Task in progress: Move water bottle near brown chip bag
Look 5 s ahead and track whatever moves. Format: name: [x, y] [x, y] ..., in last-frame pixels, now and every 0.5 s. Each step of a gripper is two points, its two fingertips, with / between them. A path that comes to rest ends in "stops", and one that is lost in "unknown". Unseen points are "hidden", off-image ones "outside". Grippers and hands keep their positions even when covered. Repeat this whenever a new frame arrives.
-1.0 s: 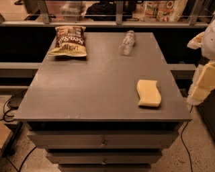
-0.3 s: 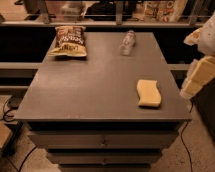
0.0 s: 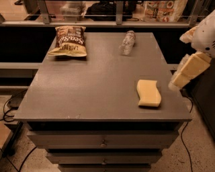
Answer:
robot gripper: [173, 88]/[173, 80] [159, 75]/[160, 69] [149, 65]/[150, 60] [143, 57]/[145, 52] [140, 54]/[142, 49] [130, 49]/[133, 45] [121, 46]/[125, 42] [116, 46]/[124, 40] [113, 48]/[126, 38] [113, 49]/[128, 38] [119, 48]/[130, 39]

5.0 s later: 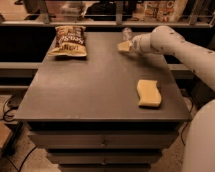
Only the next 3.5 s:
clear plastic water bottle: [128, 39] [128, 37] [121, 31] [111, 28] [100, 35] [97, 39] [94, 43] [92, 45]
brown chip bag: [69, 41] [69, 41] [69, 41] [69, 41] [69, 41] [67, 41] [65, 41] [64, 41]
robot gripper: [119, 48]/[130, 39] [123, 44]/[132, 37] [117, 37]/[125, 30] [109, 35]/[116, 28] [99, 41]/[105, 33] [96, 46]/[102, 38] [93, 51]/[99, 42] [91, 54]/[97, 45]

